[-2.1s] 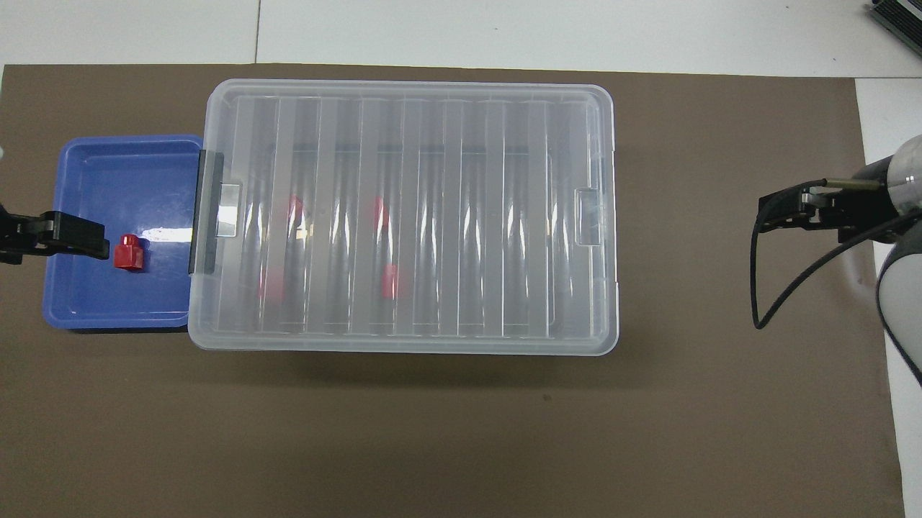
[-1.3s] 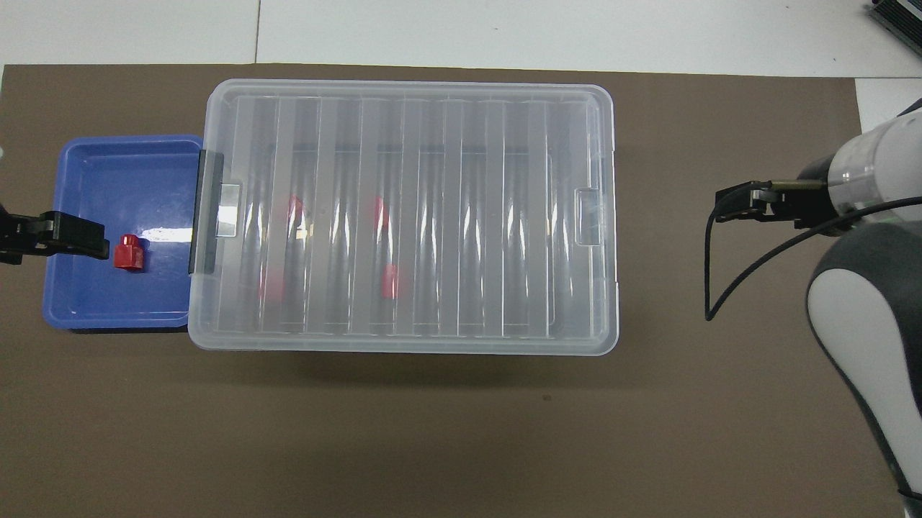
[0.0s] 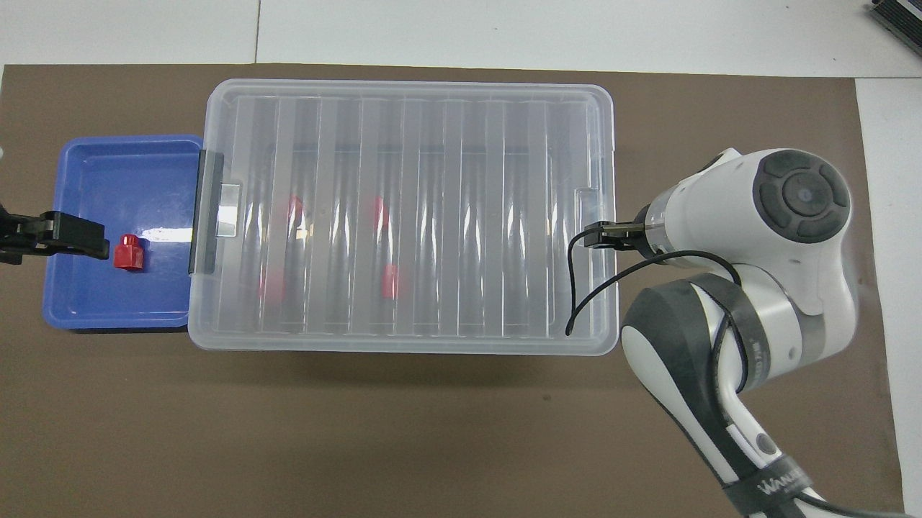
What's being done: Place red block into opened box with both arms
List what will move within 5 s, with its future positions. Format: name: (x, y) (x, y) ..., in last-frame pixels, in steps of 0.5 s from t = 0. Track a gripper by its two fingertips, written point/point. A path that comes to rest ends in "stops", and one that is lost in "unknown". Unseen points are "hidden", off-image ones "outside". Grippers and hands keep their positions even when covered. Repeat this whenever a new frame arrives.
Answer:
clear plastic box lid: (408, 216) (410, 216) (443, 216) (496, 217) (542, 217) (567, 218) (578, 219) stops
red block: (128, 253) (128, 253) (128, 253) (128, 253) (128, 253) (128, 253) (100, 253) (33, 253) (126, 229) (275, 233) (310, 263)
robot's left gripper: (99, 248)/(16, 254) (99, 248)/(16, 254) (74, 228)/outside (80, 225)/(16, 232) (133, 240)/(80, 246) (145, 249)/(97, 251) (126, 256)/(107, 257) (43, 246)/(20, 252) (169, 199)/(148, 214) (289, 223)/(272, 237) (318, 258)/(303, 269)
robot's right gripper: (653, 244)/(597, 242) (660, 248)/(605, 245) (716, 247)/(659, 245) (755, 242)/(696, 244) (795, 240)/(736, 245) (824, 242)/(766, 249) (833, 241)/(774, 249) (849, 223)/(781, 222) (856, 223)/(779, 211) (856, 240)/(778, 228) (862, 241)/(783, 228)

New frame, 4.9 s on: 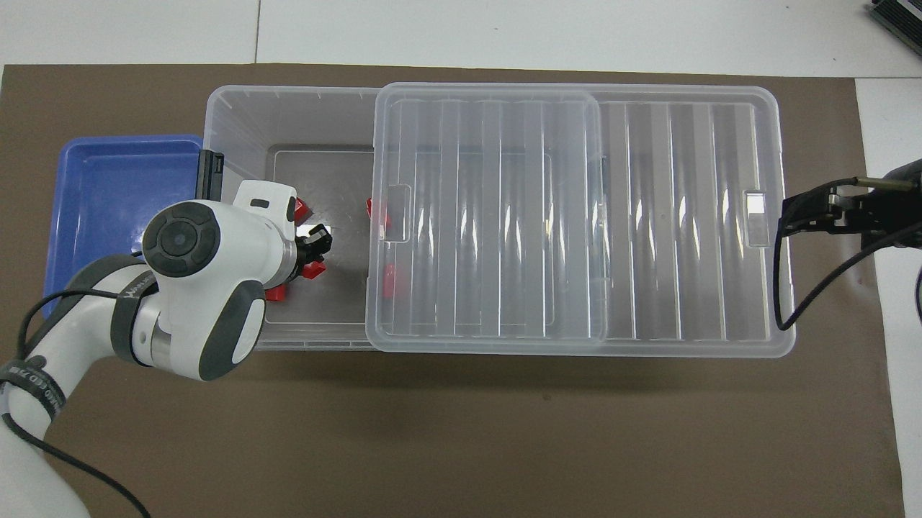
clear plastic box lid: (578, 219) (578, 219) (578, 219) (578, 219) (578, 219) (578, 219) (578, 219) (532, 219) (445, 216) (412, 216) (408, 216)
robot's left gripper: (316, 253)/(300, 265) (328, 261)/(313, 272) (335, 255)/(309, 274) (288, 219)/(240, 255) (64, 215)/outside (30, 236)/outside (8, 251)/outside (20, 256)/outside (30, 258)/outside (41, 256)/outside (54, 254)/outside
robot's right gripper: (862, 241)/(783, 228) (865, 241)/(786, 228) (861, 239)/(795, 227) (809, 224)/(807, 223) (814, 220)/(814, 220) (814, 232)/(814, 232) (793, 230)/(792, 230) (741, 236)/(740, 236) (650, 248)/(650, 248) (622, 253)/(622, 253) (633, 250)/(633, 250)

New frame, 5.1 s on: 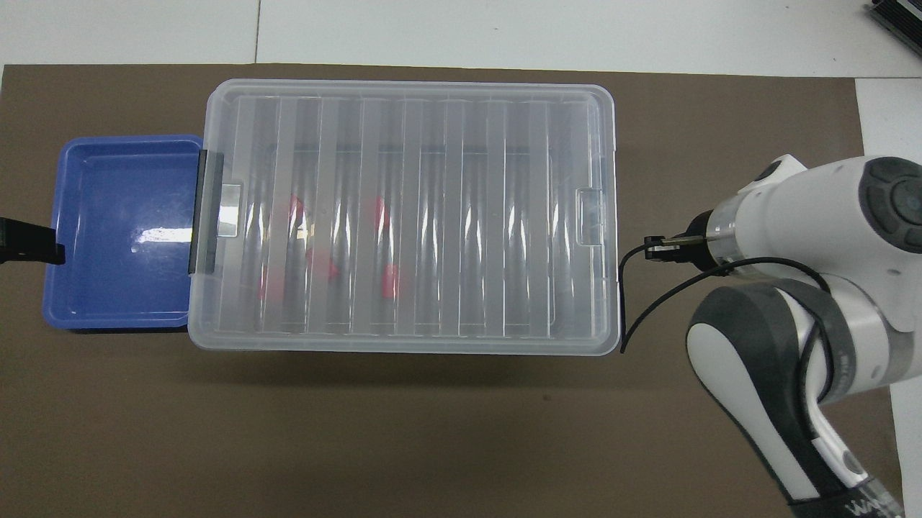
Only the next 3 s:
robot's right gripper: (652, 252)/(652, 252) (736, 248)/(703, 245) (798, 233)/(724, 223) (834, 239)/(755, 227) (838, 247)/(759, 236) stops

